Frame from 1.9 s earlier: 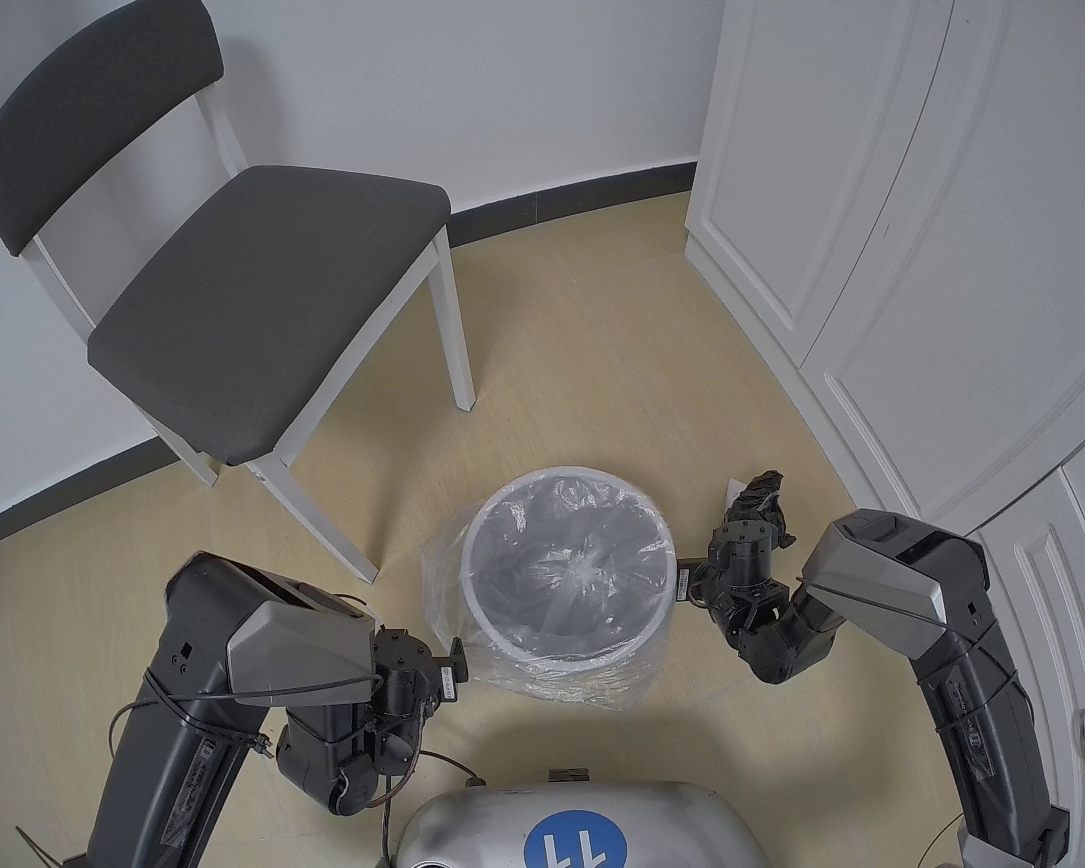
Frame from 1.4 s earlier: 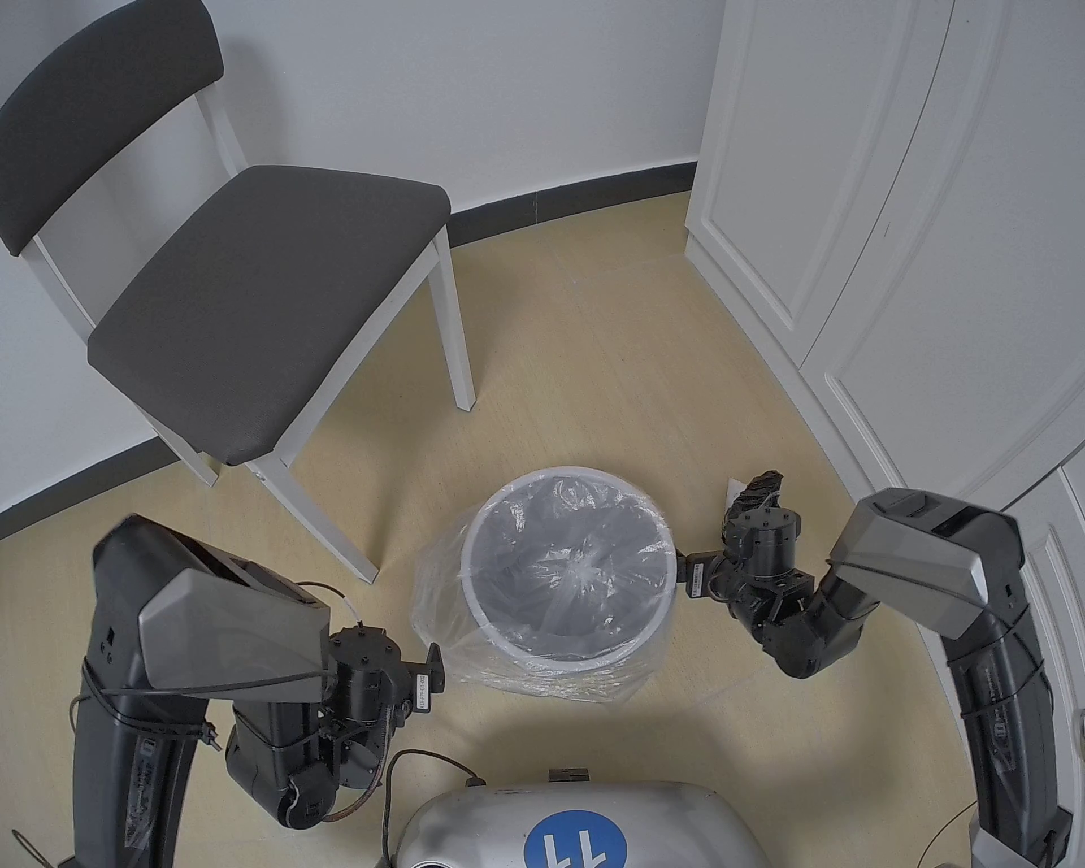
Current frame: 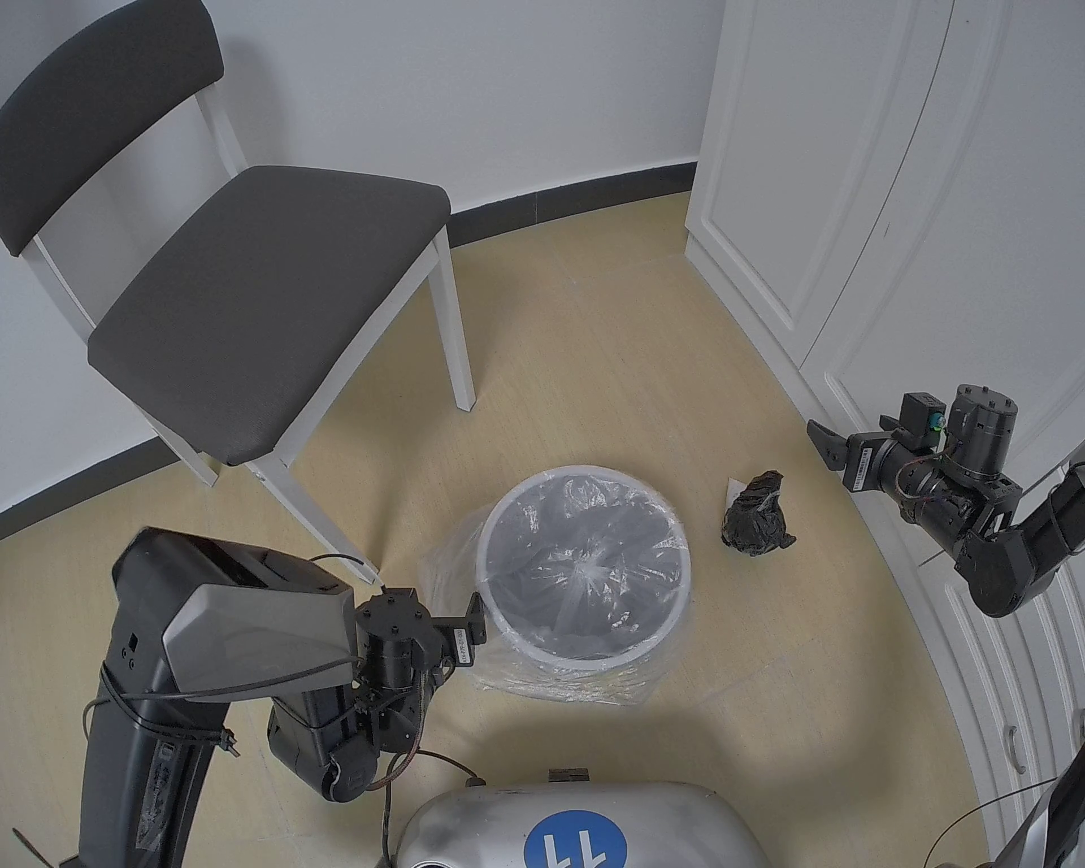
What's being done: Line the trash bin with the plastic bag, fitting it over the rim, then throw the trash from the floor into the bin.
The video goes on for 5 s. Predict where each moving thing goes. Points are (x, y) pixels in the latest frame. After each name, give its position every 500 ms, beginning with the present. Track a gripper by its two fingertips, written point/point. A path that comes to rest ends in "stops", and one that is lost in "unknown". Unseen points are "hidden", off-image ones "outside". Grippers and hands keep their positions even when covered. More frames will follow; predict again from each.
robot's left gripper: (391, 601)/(473, 600) (395, 625)/(475, 628) (388, 630)/(466, 631) (366, 618)/(448, 624) (320, 573)/(414, 584) (225, 500)/(330, 516) (177, 476)/(279, 495) (194, 505)/(290, 515) (167, 524)/(263, 520) (131, 516)/(226, 509) (74, 512)/(162, 492)
robot's right gripper: (813, 426)/(882, 421) (808, 434)/(876, 429) (800, 448)/(869, 439) (795, 494)/(879, 453) (813, 530)/(908, 479) (882, 497)/(971, 463) (933, 507)/(1005, 499) (908, 495)/(982, 492) (826, 480)/(899, 497) (793, 475)/(852, 488) (761, 440)/(813, 453)

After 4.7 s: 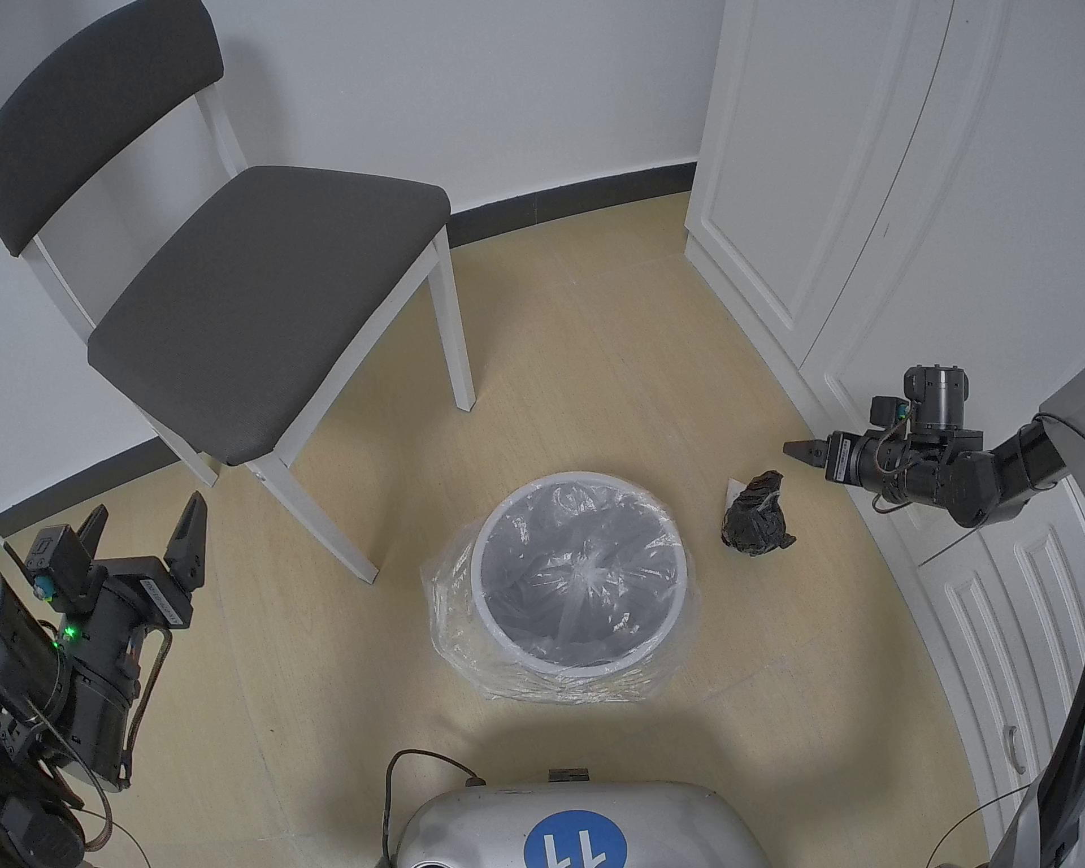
crumpled black plastic: (756, 517) (756, 517) (756, 517) (753, 522) (743, 542) (749, 558) (789, 520) (829, 482) (856, 480) (836, 445) (732, 383)
white printed paper: (746, 504) (746, 504) (746, 504) (746, 504) (744, 507) (748, 519) (782, 469) (815, 418) (830, 400) (808, 340) (728, 275)
robot's left gripper: (107, 516)/(199, 504) (70, 511)/(157, 491) (89, 521)/(180, 506) (90, 537)/(179, 513) (84, 541)/(170, 511) (77, 541)/(161, 508) (69, 541)/(152, 505) (82, 558)/(171, 540) (135, 525)/(235, 559) (129, 412)/(236, 448) (86, 359)/(186, 356)
robot's right gripper: (787, 450)/(841, 460) (759, 459)/(811, 473) (749, 471)/(798, 490) (732, 489)/(782, 508) (726, 518)/(772, 538) (746, 540)/(754, 544) (773, 481)/(778, 483) (820, 399)/(826, 401) (841, 427)/(849, 428) (825, 393)/(832, 395) (713, 270)/(719, 282)

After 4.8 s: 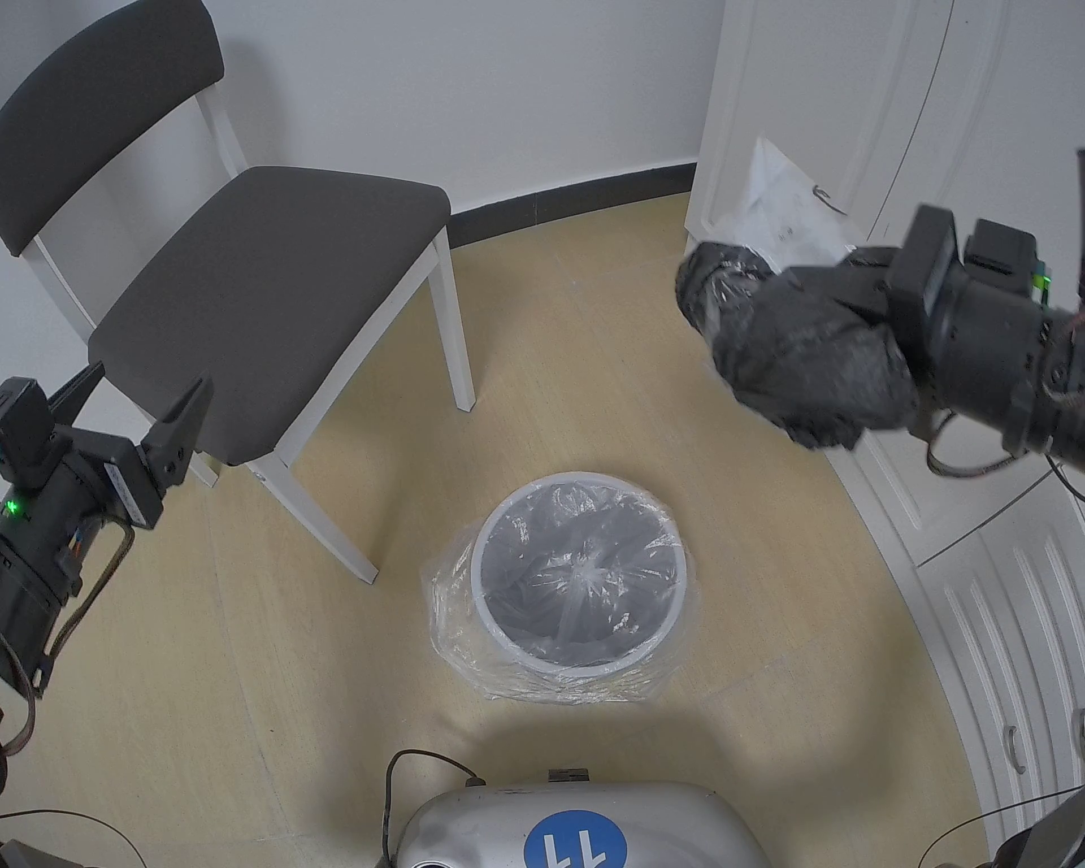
crumpled black plastic: (798, 348) (633, 437) (579, 549) (574, 602) (587, 601) (587, 612) (588, 615) (590, 598) (586, 593) (575, 609) (570, 610)
white printed paper: (787, 224) (641, 351) (587, 476) (583, 537) (597, 544) (598, 558) (598, 561) (602, 544) (599, 540) (599, 569) (600, 578)
robot's left gripper: (103, 372)/(206, 380) (69, 347)/(166, 337) (64, 352)/(159, 341) (64, 355)/(160, 345) (63, 354)/(158, 344) (64, 354)/(159, 344) (68, 359)/(164, 351) (69, 361)/(165, 354) (74, 367)/(171, 363) stops
robot's right gripper: (780, 278)/(785, 291) (626, 378)/(633, 388) (579, 542)/(587, 548) (580, 593)/(587, 598) (593, 580)/(599, 586) (593, 592)/(599, 598) (594, 596)/(600, 602) (595, 580)/(601, 585) (593, 575)/(599, 581) (565, 555)/(618, 611) (557, 542)/(614, 601)

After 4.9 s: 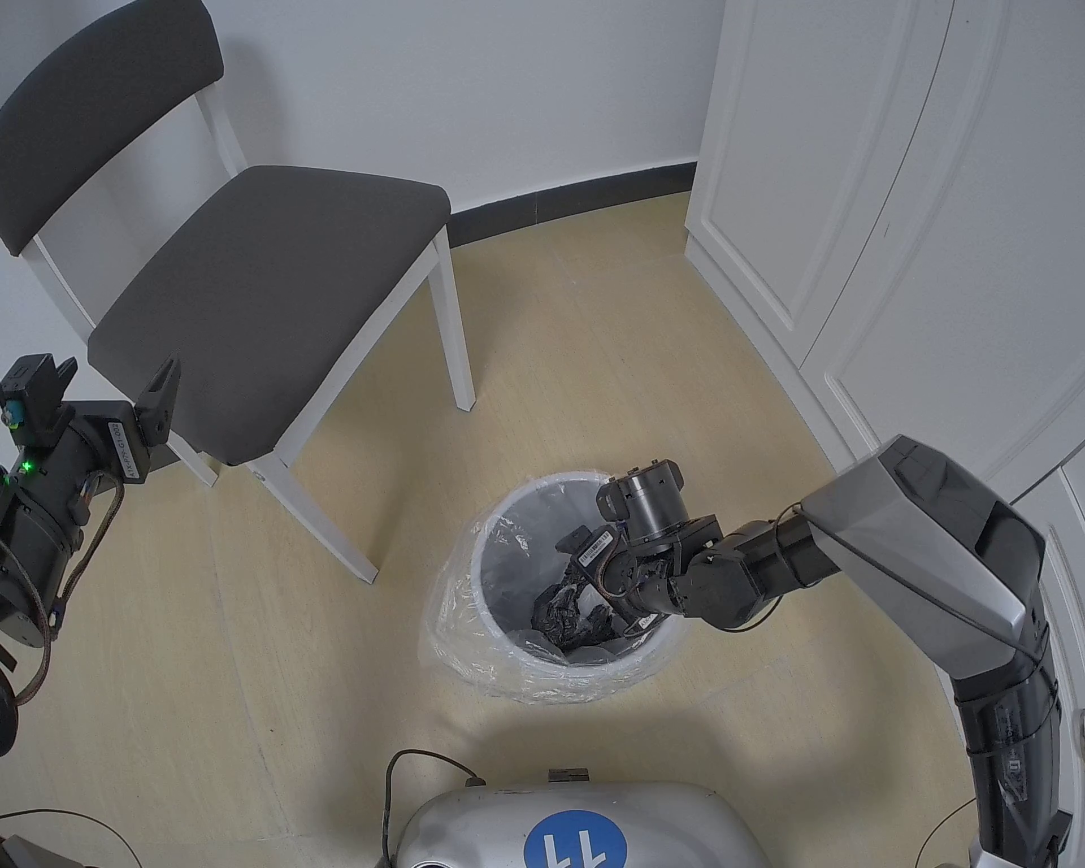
robot's left gripper: (77, 369)/(174, 365) (104, 385)/(206, 391) (235, 485)/(348, 523) (307, 568)/(410, 610) (319, 583)/(414, 619) (283, 531)/(389, 557) (122, 438)/(239, 451) outside/(53, 473) outside outside outside
robot's right gripper: (562, 548)/(616, 606) (570, 578)/(657, 602) (663, 616)/(756, 584) (730, 590)/(818, 544) (739, 579)/(824, 539) (773, 518)/(859, 487) (845, 453)/(932, 438) (993, 440)/(1071, 442) outside outside outside

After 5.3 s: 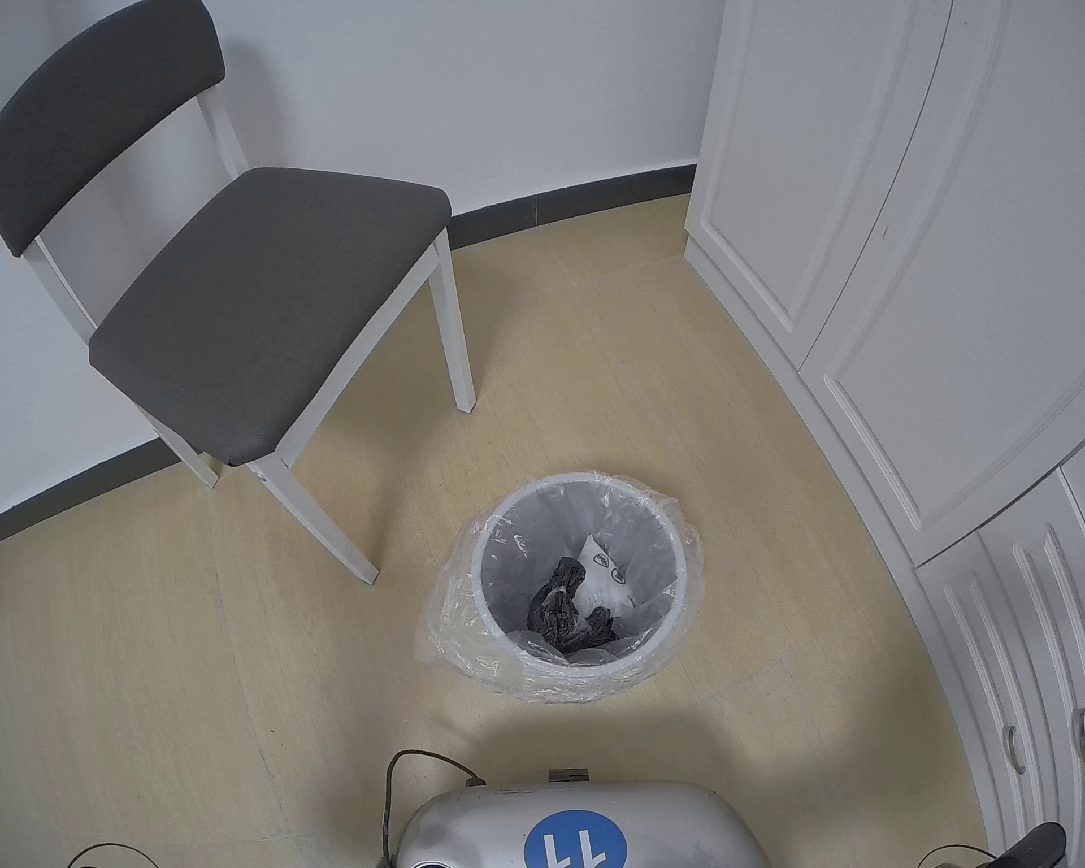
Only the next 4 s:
robot's left gripper: outside outside outside (9, 711)/(79, 732) (49, 728)/(128, 770) stops
robot's right gripper: outside outside outside outside outside (1048, 702)/outside (1032, 716)/outside (1027, 721)/(1081, 695) (1011, 737)/(1068, 700)

